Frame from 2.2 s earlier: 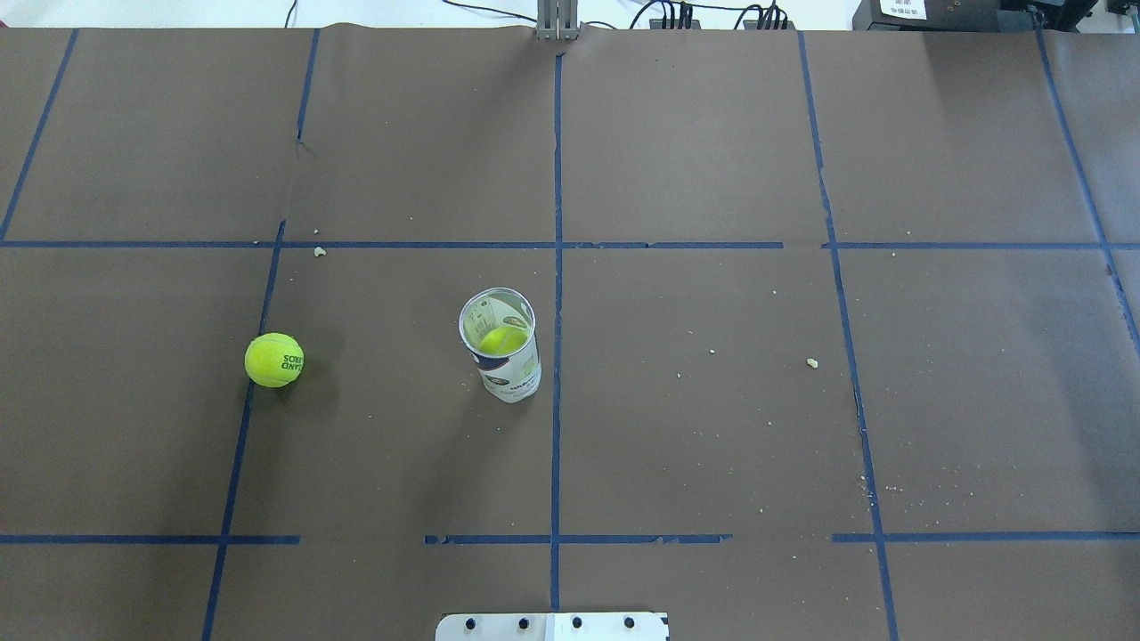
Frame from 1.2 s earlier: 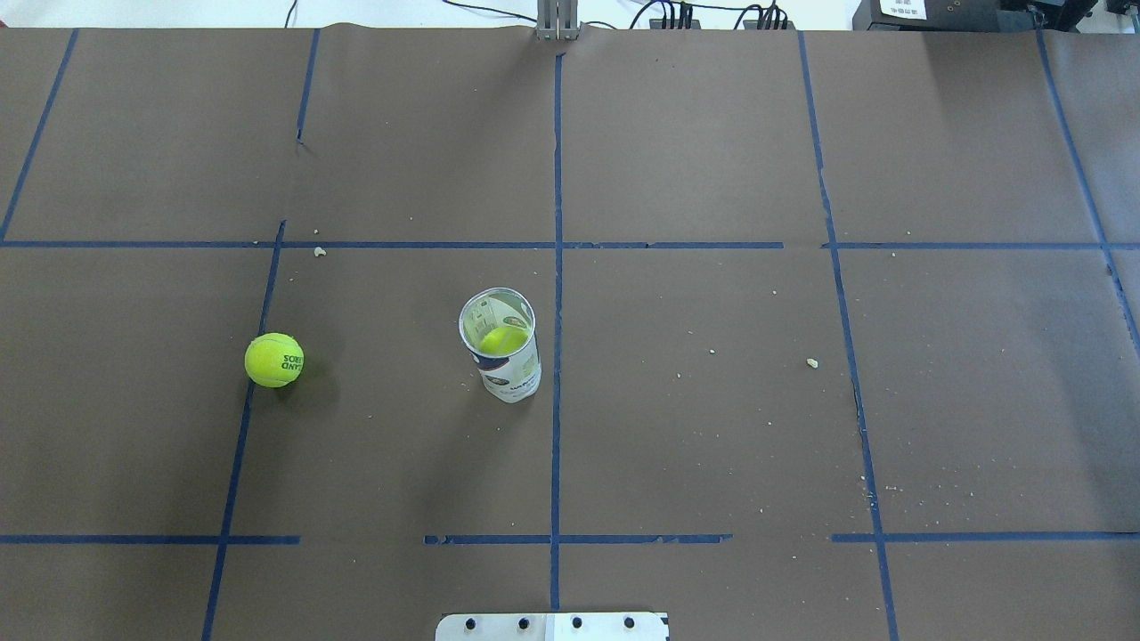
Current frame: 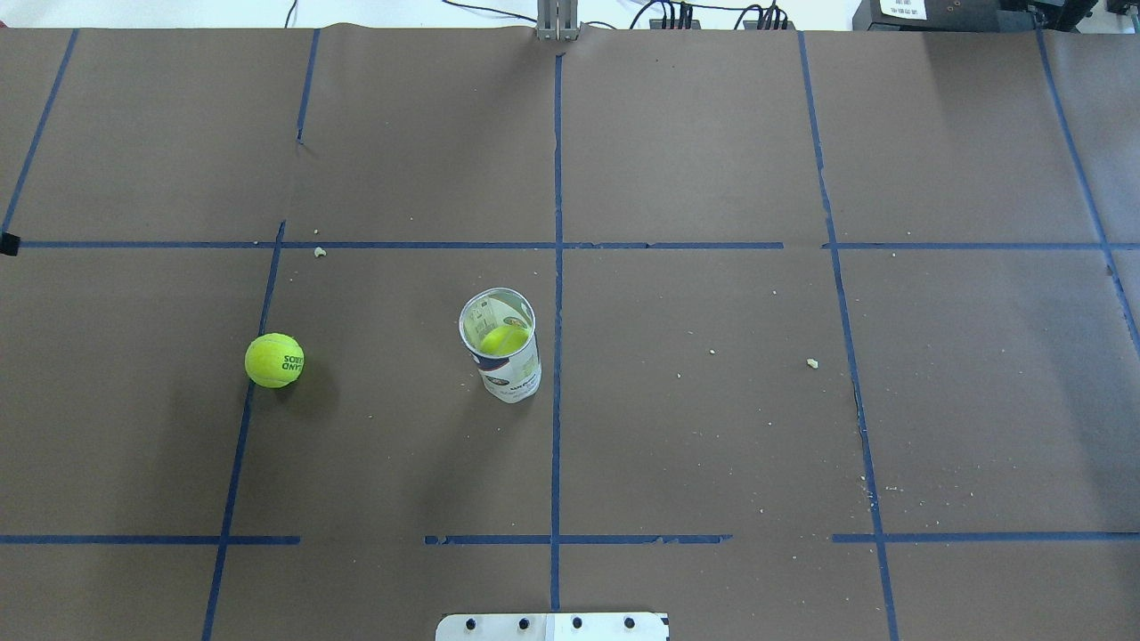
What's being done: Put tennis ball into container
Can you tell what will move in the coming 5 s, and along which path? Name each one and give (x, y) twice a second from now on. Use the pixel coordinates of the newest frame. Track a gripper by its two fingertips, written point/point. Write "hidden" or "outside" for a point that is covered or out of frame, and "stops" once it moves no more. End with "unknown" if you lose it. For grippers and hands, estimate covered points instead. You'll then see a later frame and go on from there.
yellow tennis ball: (274, 360) (274, 360) (274, 360) (274, 360) (274, 360) (272, 349) (269, 333) (337, 292) (407, 259) (477, 296) (491, 312)
robot's left gripper: outside/(13, 245) (117, 288)/(184, 284) (216, 313)/(282, 306) (237, 336)/(303, 330) (245, 355)/(310, 350) (259, 355)/(304, 351) (253, 329)/(302, 324) (293, 270)/(351, 261) (384, 263)/(443, 247) (455, 303)/(511, 286) (457, 308)/(523, 289)

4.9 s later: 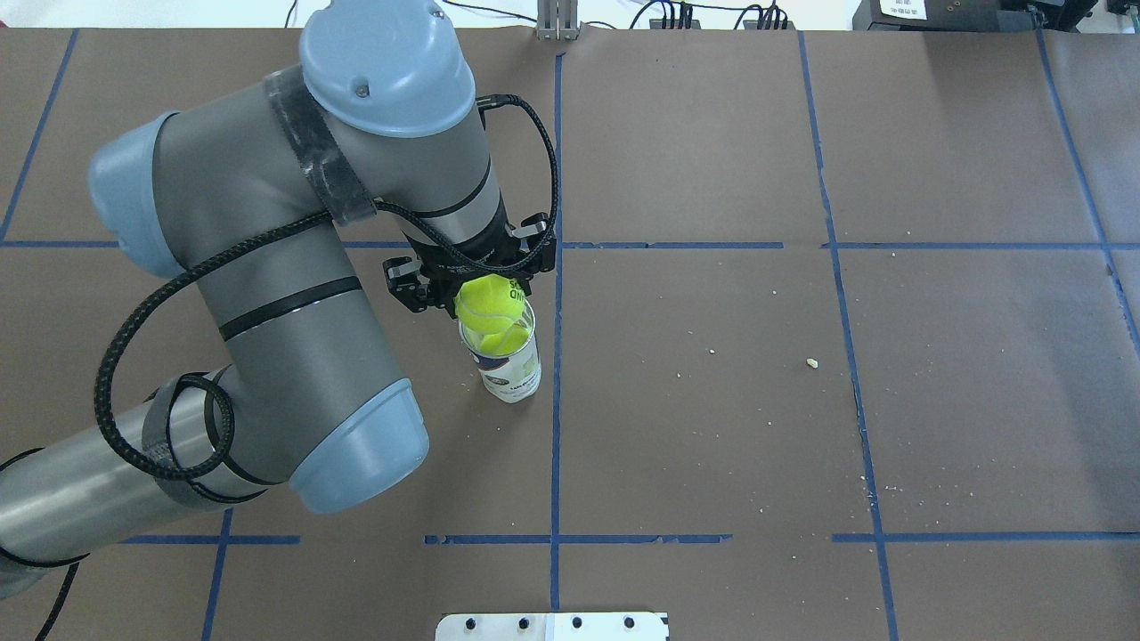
yellow tennis ball: (490, 306) (497, 331) stops
robot's left gripper: (460, 308)/(521, 290) (444, 308)/(529, 284) (381, 277)/(470, 264) (210, 177)/(297, 185) outside/(14, 170) outside outside outside outside outside outside

